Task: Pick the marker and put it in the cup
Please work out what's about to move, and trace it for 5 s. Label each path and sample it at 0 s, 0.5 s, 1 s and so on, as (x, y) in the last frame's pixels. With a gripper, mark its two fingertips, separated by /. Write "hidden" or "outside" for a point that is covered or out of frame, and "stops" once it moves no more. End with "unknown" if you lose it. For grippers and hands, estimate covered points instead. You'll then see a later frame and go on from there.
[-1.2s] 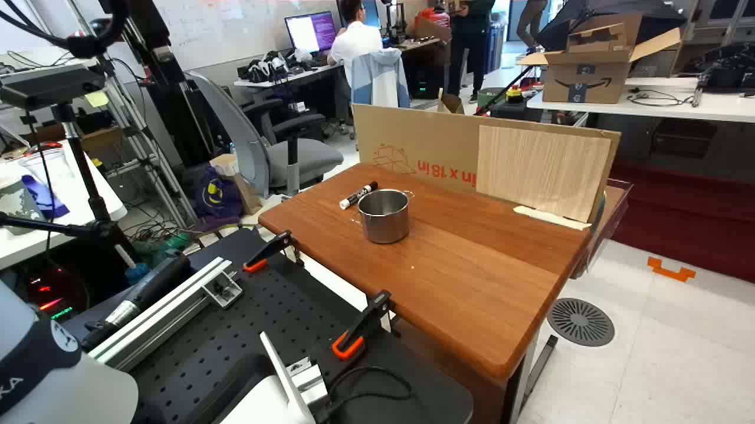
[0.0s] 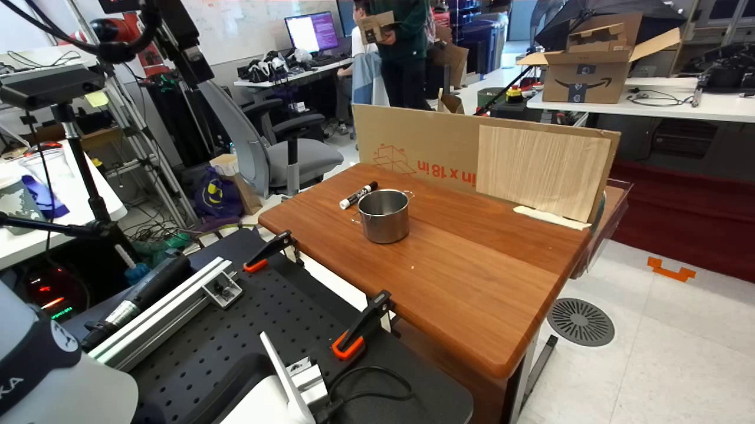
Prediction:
black and white marker: (359, 196) (359, 196) (359, 196) (359, 196) (359, 196) (359, 196) (359, 196) (359, 195) (359, 195) (359, 188) (359, 171)
gripper: (208, 79)/(197, 84) (264, 81)/(248, 82) (314, 92)/(293, 92) (344, 120)/(322, 116) (360, 147)/(338, 141) (372, 169)/(351, 162) (376, 178)/(355, 172) (381, 188)/(361, 182) (380, 190)/(370, 187) (378, 187)/(373, 186) (375, 163)/(371, 162)

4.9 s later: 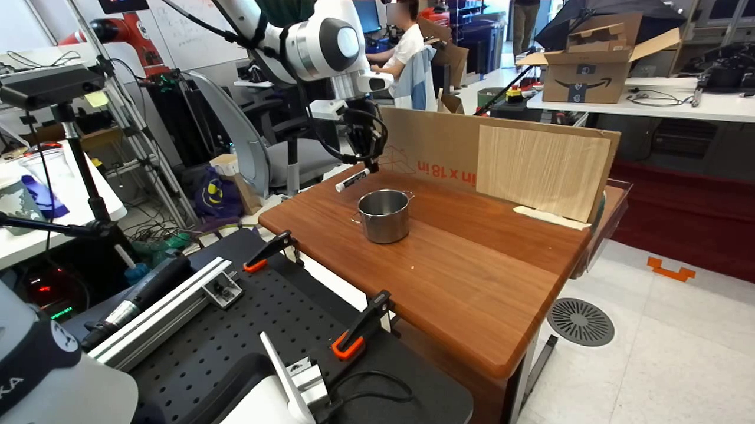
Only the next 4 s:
black and white marker: (357, 178) (363, 154) (372, 144) (375, 148) (377, 155) (388, 164) (390, 183) (390, 196) (390, 201)
gripper: (376, 171)/(372, 170) (380, 143)/(376, 142) (391, 126)/(387, 125) (385, 134)/(382, 132) (395, 138)/(392, 135) (410, 143)/(408, 140) (413, 171)/(411, 168) (410, 185)/(408, 182) (413, 188)/(405, 179)

